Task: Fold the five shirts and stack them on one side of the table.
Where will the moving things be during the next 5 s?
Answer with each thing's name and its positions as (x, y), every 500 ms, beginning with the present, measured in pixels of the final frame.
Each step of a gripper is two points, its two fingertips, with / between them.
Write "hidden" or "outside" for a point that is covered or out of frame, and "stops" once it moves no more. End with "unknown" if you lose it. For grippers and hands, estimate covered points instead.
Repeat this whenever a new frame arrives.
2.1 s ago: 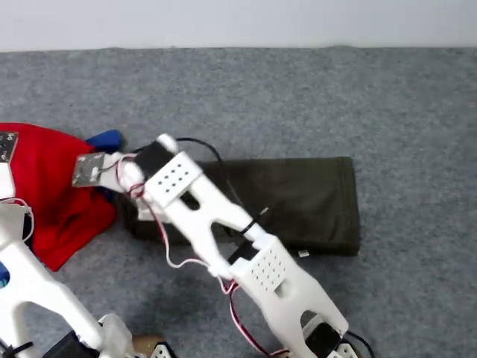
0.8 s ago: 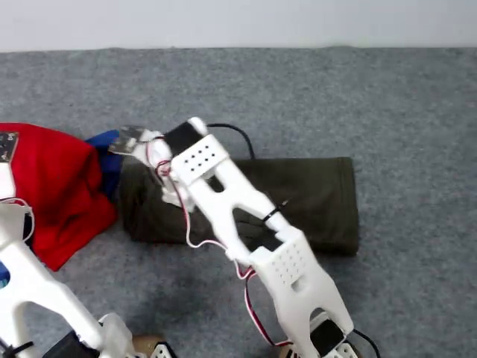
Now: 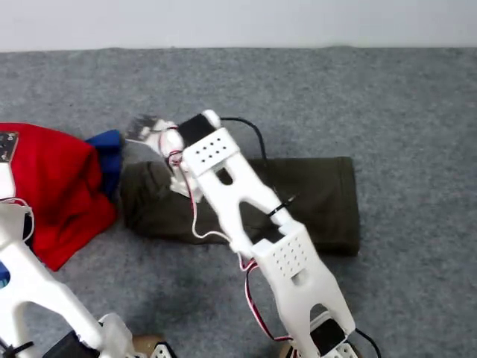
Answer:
dark olive green shirt: (241, 203) (241, 203) (241, 203) (241, 203) (241, 203) (241, 203) (241, 204) (281, 209) (320, 213) (297, 211) (274, 208)
left gripper: (21, 210)/(28, 210) (21, 210)/(28, 210) (22, 213)/(30, 213) (12, 233)/(19, 231) (15, 239)/(22, 237) stops
right gripper: (190, 188)/(195, 182) (174, 202)/(179, 196) (225, 173)/(231, 169) (303, 182)/(326, 177) (320, 194)/(355, 191) (320, 207)/(353, 203) (331, 207)/(339, 206) (377, 195)/(384, 194) (423, 183)/(429, 181) (352, 185)/(358, 182) (281, 187)/(287, 182)

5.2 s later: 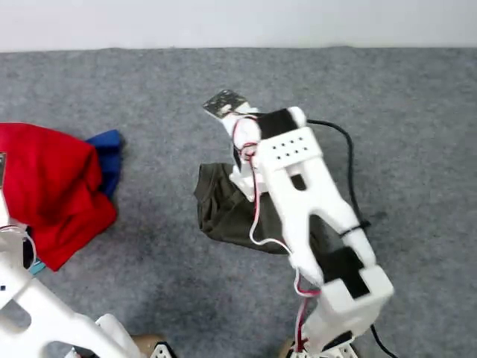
dark olive green shirt: (265, 207) (256, 203) stops
right gripper: (253, 187)/(259, 183) (224, 173)/(230, 167) (236, 180)/(246, 173) (252, 202)/(265, 193) (212, 220)/(220, 212) (255, 210)/(265, 204) (262, 225)/(271, 218) (268, 240)/(276, 232) (273, 245)/(282, 238) (277, 214)/(285, 207) (258, 222)/(266, 215)

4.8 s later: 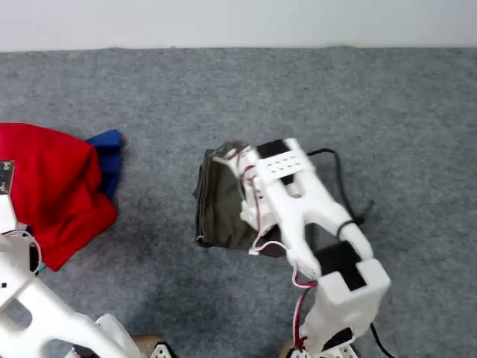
right gripper: (263, 232)/(271, 225) (251, 207)/(259, 200) (209, 233)/(217, 224) (212, 196)/(220, 188) (215, 174)/(223, 167) (230, 168)/(239, 162) (242, 198)/(273, 194) (247, 208)/(301, 218) (258, 213)/(309, 224) (273, 226)/(309, 231) (284, 227)/(306, 225)

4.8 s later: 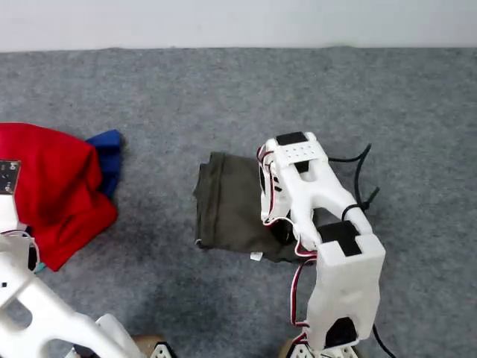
dark olive green shirt: (259, 207) (259, 207) (259, 207) (259, 207) (259, 207) (259, 207) (258, 205) (267, 204) (323, 194) (339, 190) (340, 190)
right gripper: (282, 239)/(304, 237) (287, 208)/(309, 207) (291, 177)/(315, 176) (280, 175)/(315, 178) (265, 207)/(313, 214) (272, 229)/(308, 231) (278, 228)/(291, 229) (299, 225)/(308, 224) (360, 205)/(365, 199) (374, 194)/(389, 181) (346, 190)/(371, 183)

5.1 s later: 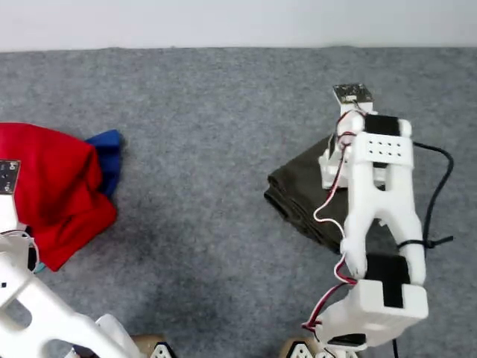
dark olive green shirt: (340, 190) (338, 190) (337, 190) (337, 190) (337, 189) (358, 190) (408, 198) (441, 204) (447, 208) (450, 211) (450, 212)
right gripper: (339, 189)/(365, 185) (325, 185)/(349, 182) (316, 181)/(337, 182) (328, 183)/(348, 195) (339, 192)/(352, 204) (362, 199)/(368, 204) (417, 208)/(422, 214) (449, 213)/(455, 219) (449, 212)/(457, 217) (441, 215)/(454, 219) (421, 225)/(443, 228)

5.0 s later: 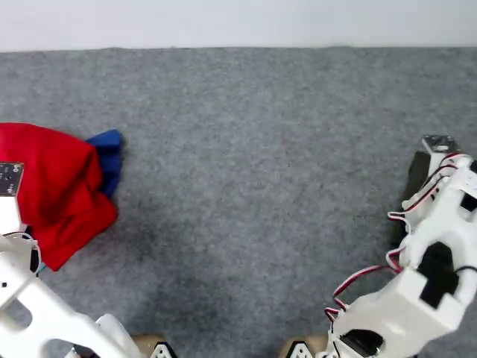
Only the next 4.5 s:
red shirt: (49, 191) (49, 191) (49, 191) (49, 191) (49, 191) (49, 191) (49, 191) (51, 190) (47, 184) (41, 163)
left gripper: (23, 242)/(31, 242) (24, 241)/(33, 241) (34, 214)/(62, 222) (23, 194)/(64, 210) (14, 187)/(56, 204) (12, 190)/(53, 210) (12, 194)/(51, 215) (27, 192)/(38, 198) (4, 164)/(10, 168) outside
right gripper: (420, 226)/(443, 228) (419, 225)/(442, 228) (411, 228)/(429, 231) (407, 228)/(425, 233) (389, 220)/(407, 224) stops

